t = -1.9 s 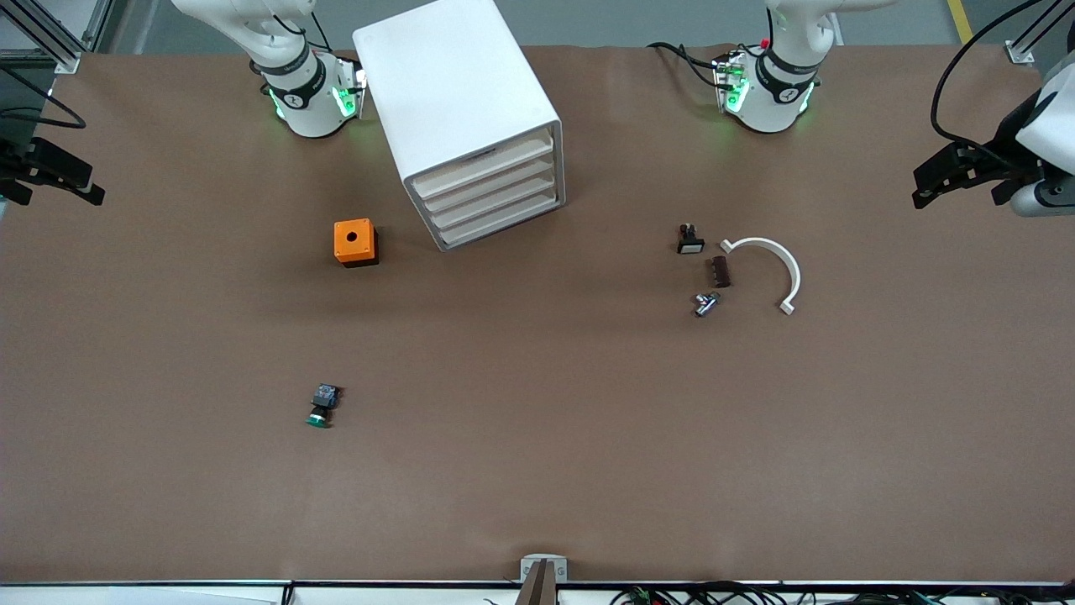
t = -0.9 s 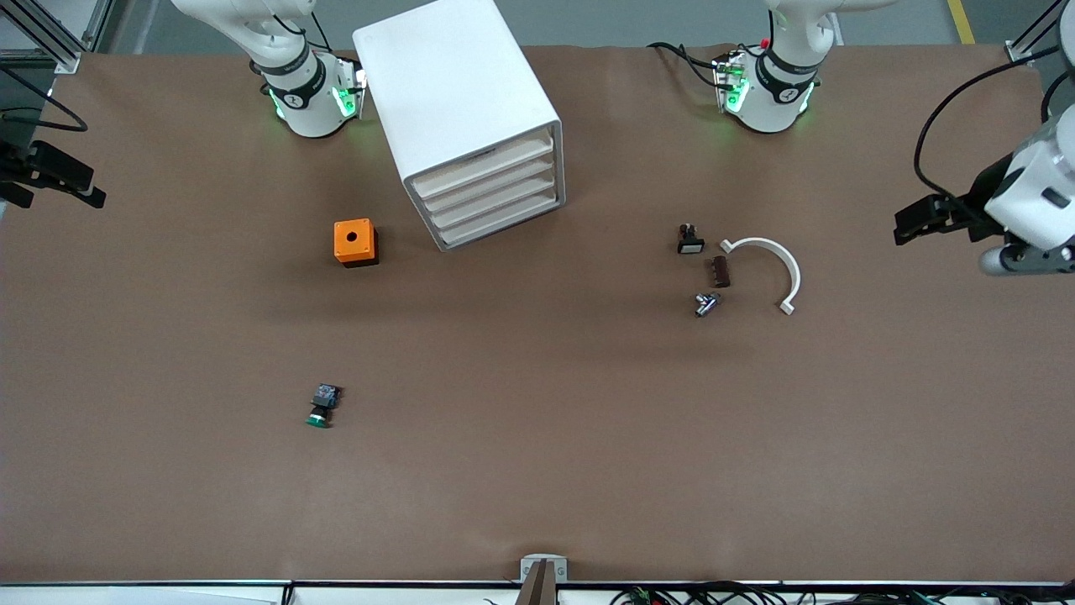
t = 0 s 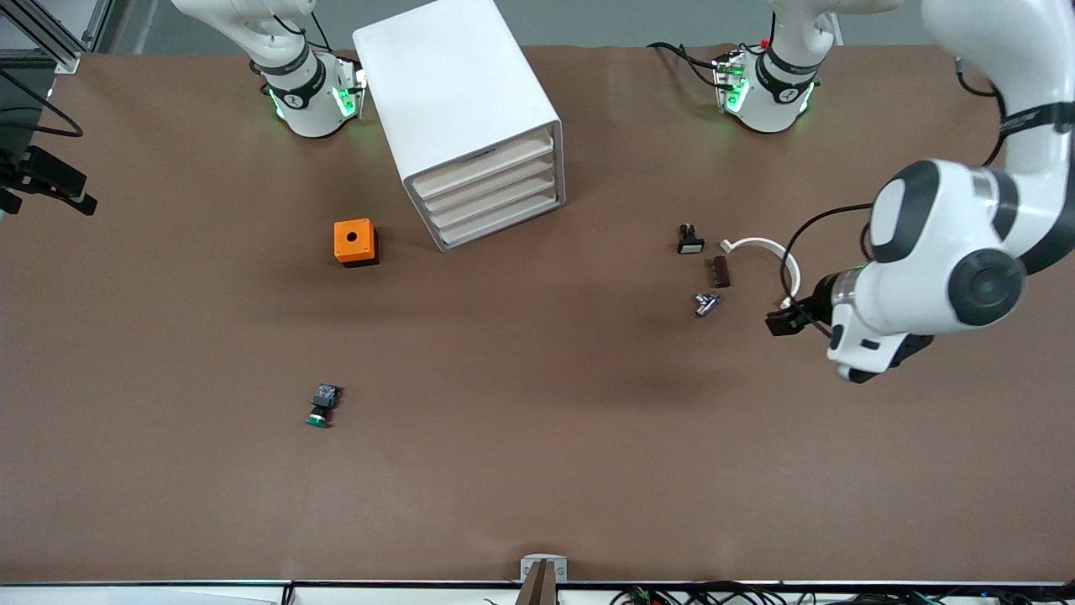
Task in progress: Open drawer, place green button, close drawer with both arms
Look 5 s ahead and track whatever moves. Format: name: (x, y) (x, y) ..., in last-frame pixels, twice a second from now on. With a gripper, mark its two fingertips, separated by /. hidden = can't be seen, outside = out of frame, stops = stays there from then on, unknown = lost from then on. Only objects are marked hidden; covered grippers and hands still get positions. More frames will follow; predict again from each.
white drawer: (479, 166) (479, 166) (479, 166) (479, 166) (479, 166) (479, 166) (479, 166) (488, 190) (499, 218) stops
robot's left gripper: (771, 318)/(817, 291) (710, 326)/(743, 289) (648, 305)/(664, 263) (580, 264)/(581, 221) (539, 229)/(532, 199) (516, 213)/(510, 192) (501, 201)/(498, 191) (510, 226)/(508, 221) (527, 283)/(524, 261) (545, 320)/(539, 279) (597, 366)/(592, 319)
robot's right gripper: (21, 208)/(91, 208) (22, 208)/(92, 209) (26, 208)/(95, 209) (26, 208)/(95, 209) (26, 208)/(96, 208) (26, 208)/(95, 208) (26, 208)/(96, 208) (32, 218)/(101, 219) (100, 307)/(159, 308) (201, 359)/(252, 369) (255, 385)/(300, 398)

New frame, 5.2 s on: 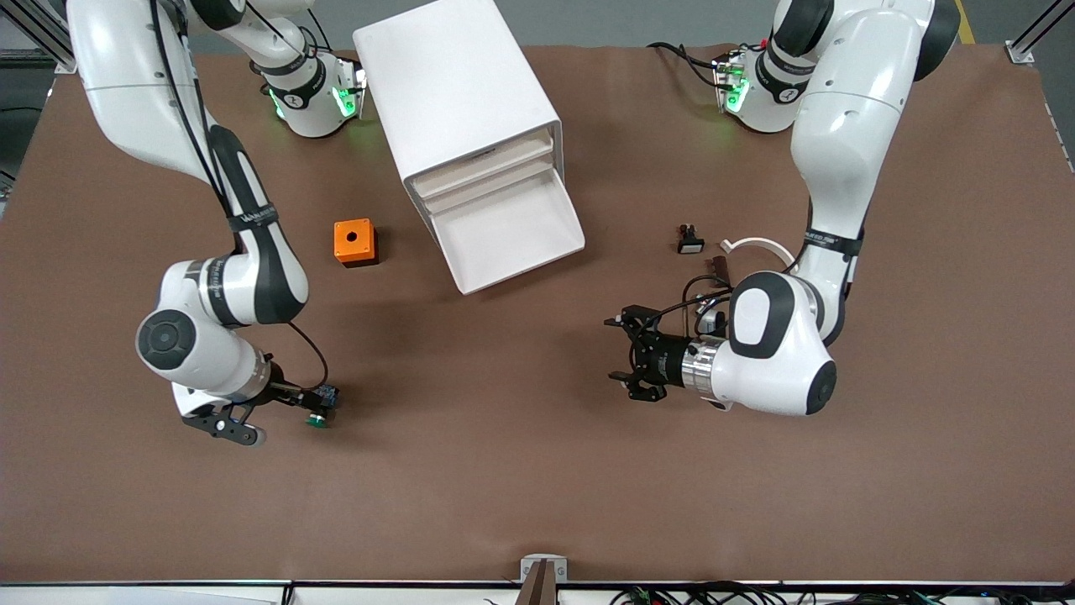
green push button: (324, 405) (324, 405) (324, 405) (324, 405) (322, 403) (341, 378) (395, 323) (451, 273) (486, 247) (500, 242) (502, 243)
robot's left gripper: (612, 372)/(607, 324) (640, 360)/(640, 306) (662, 353)/(670, 299) (662, 351)/(673, 299) (659, 350)/(673, 299) (663, 352)/(678, 302) (676, 357)/(690, 307) stops
robot's right gripper: (270, 391)/(313, 405) (297, 394)/(337, 411) (305, 389)/(344, 405) (314, 388)/(340, 400) (318, 390)/(335, 397) (339, 358)/(356, 369) (409, 293)/(425, 308) (463, 245)/(475, 261) (498, 226)/(507, 243) (509, 226)/(517, 242) (509, 226)/(518, 242)

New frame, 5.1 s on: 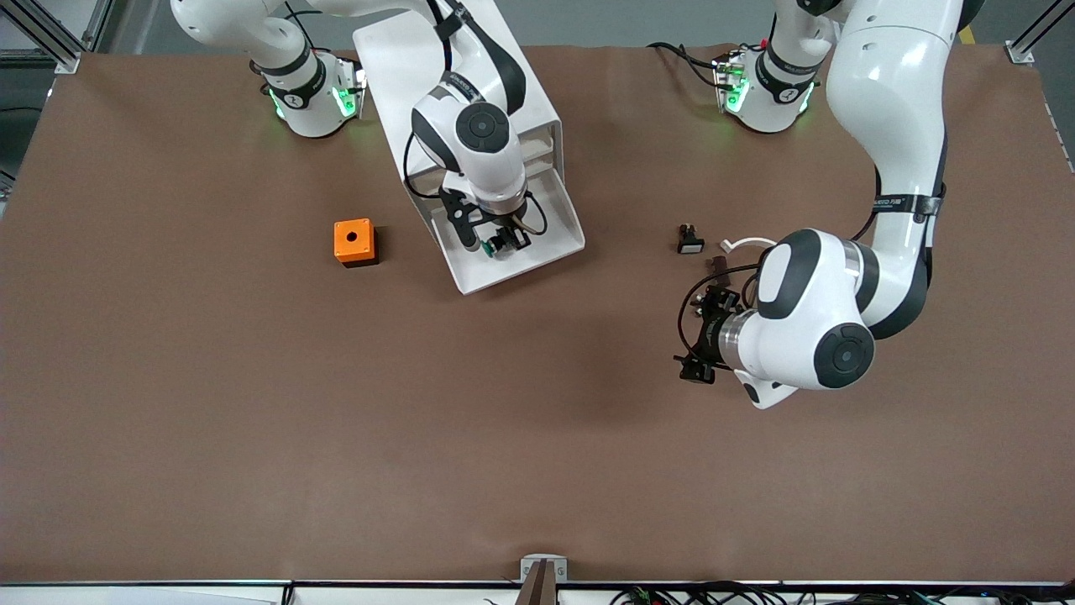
white drawer: (502, 225) (502, 225) (502, 225) (502, 225) (502, 225) (502, 225) (502, 225) (501, 223) (496, 208) (484, 180) (480, 168)
robot's left gripper: (678, 356)/(693, 307) (673, 354)/(690, 305) (667, 349)/(691, 305) (651, 341)/(679, 300) (627, 328)/(663, 295) (594, 318)/(637, 296) (541, 302)/(585, 291) (530, 297)/(572, 285) (501, 267)/(541, 252) (475, 226)/(514, 211) (486, 251)/(524, 232)
robot's right gripper: (510, 225)/(518, 242) (508, 215)/(527, 252) (470, 239)/(499, 277) (330, 263)/(374, 295) (170, 266)/(226, 284) (78, 277)/(141, 277) (63, 276)/(127, 276) (62, 273)/(126, 274) (35, 264)/(103, 265) (21, 235)/(91, 236) (10, 202)/(81, 204)

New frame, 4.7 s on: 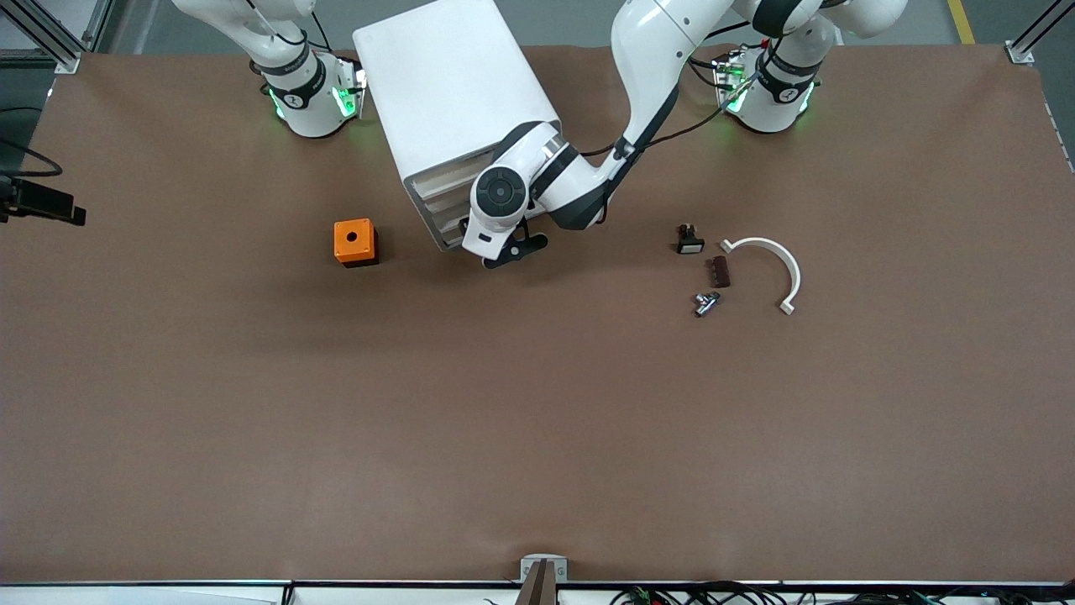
robot's left gripper: (475, 226)/(513, 210) (514, 290)/(553, 267) (608, 328)/(650, 297) (710, 308)/(763, 281) (770, 270)/(833, 251) (862, 227)/(934, 221) (892, 196)/(967, 194) (883, 189)/(960, 187) (887, 190)/(964, 188) (884, 191)/(960, 189) (883, 198)/(958, 197)
robot's right gripper: (10, 215)/(82, 217) (14, 200)/(85, 201) (22, 188)/(92, 189) (18, 189)/(87, 191) (14, 188)/(82, 191) (14, 187)/(80, 192) (14, 187)/(80, 192) (9, 193)/(77, 197) stops

